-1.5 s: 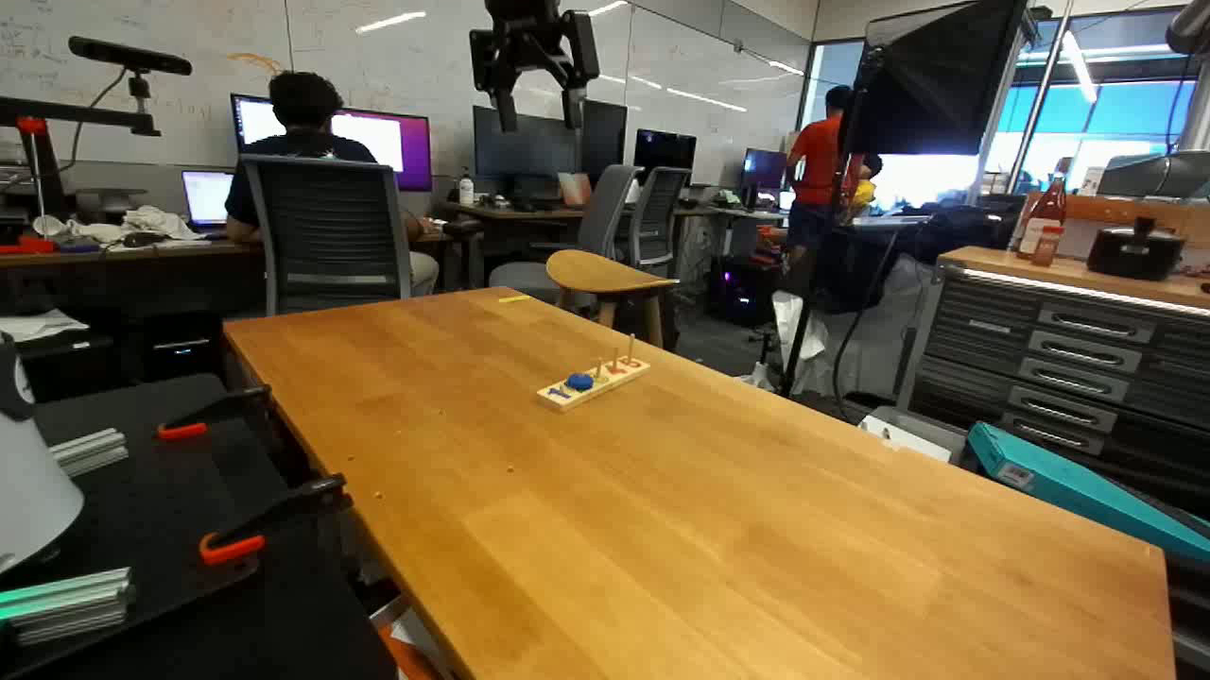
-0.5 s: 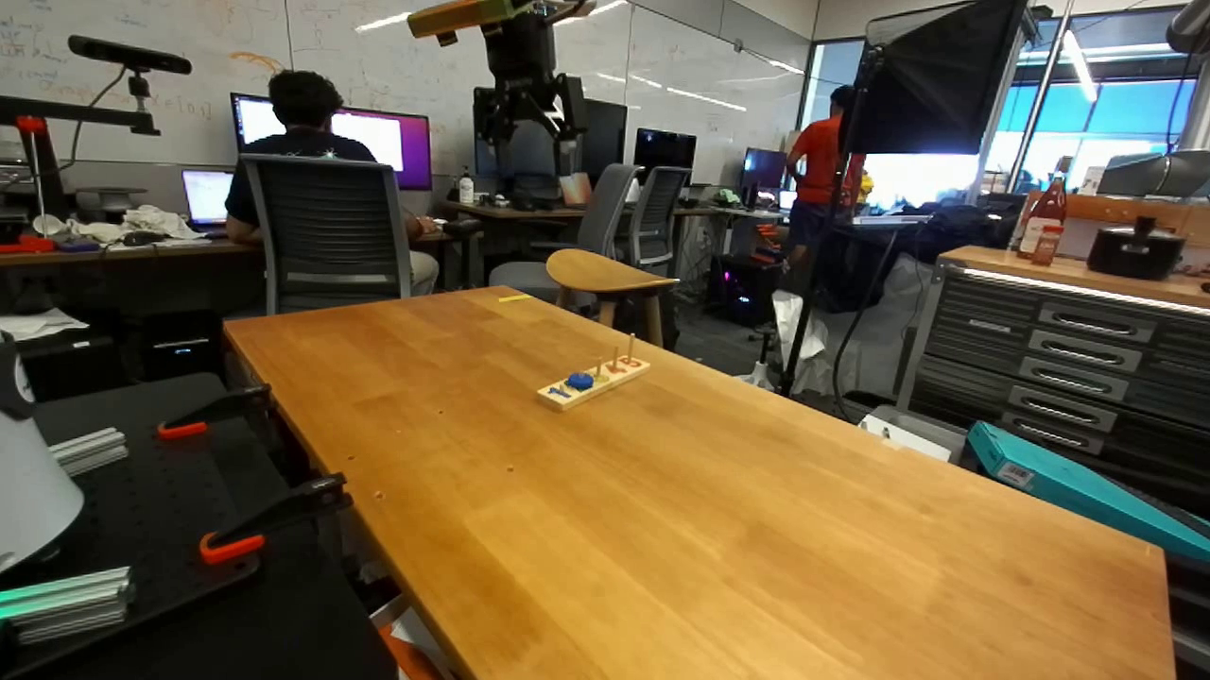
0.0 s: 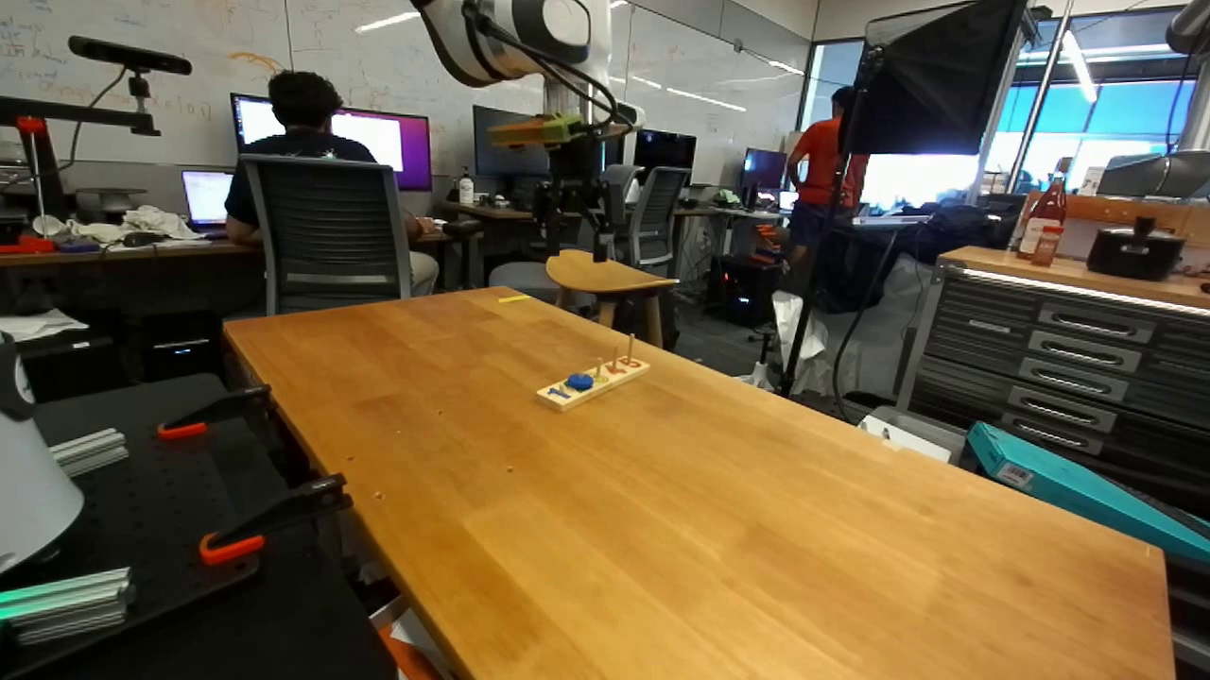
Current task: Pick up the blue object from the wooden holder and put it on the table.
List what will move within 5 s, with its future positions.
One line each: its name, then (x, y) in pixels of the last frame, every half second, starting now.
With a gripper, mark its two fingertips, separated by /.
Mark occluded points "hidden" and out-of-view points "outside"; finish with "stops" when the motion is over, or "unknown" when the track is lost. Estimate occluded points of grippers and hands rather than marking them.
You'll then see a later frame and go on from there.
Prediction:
gripper: (600, 262)/(555, 257) (601, 320)/(558, 310) (611, 347)/(567, 336) (612, 374)/(567, 362) (600, 384)/(556, 371) (592, 391)/(559, 381) (583, 384)/(567, 379) (582, 383)/(570, 379) (600, 374)/(562, 364) (608, 374)/(565, 363) (600, 379)/(577, 373)

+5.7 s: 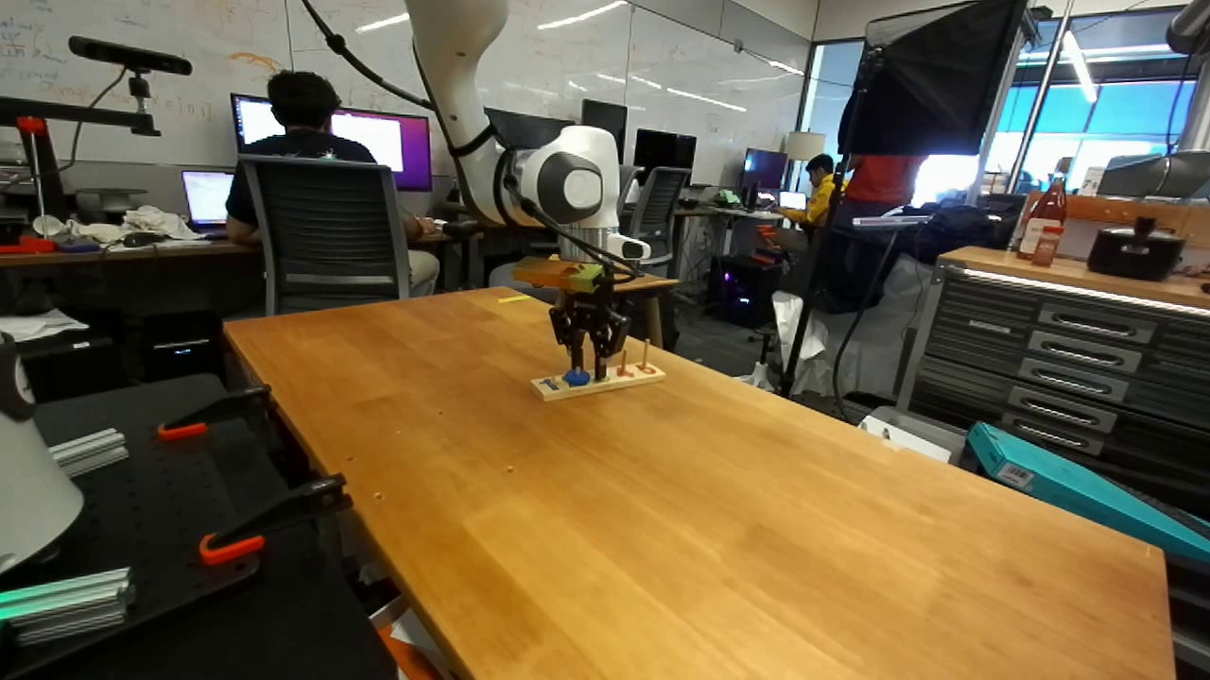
blue ring: (577, 378) (575, 378) (575, 378) (575, 378) (575, 378) (574, 377) (575, 372) (590, 338) (605, 305) (631, 341) (648, 396)
gripper: (600, 378)/(579, 373) (608, 377)/(564, 366) (607, 379)/(563, 368) (602, 384)/(558, 372) (596, 379)/(551, 367) (596, 377)/(556, 367) (584, 382)/(563, 376) (581, 366)/(561, 361) (603, 316)/(582, 312) (649, 350)/(627, 346) (653, 391)/(628, 385)

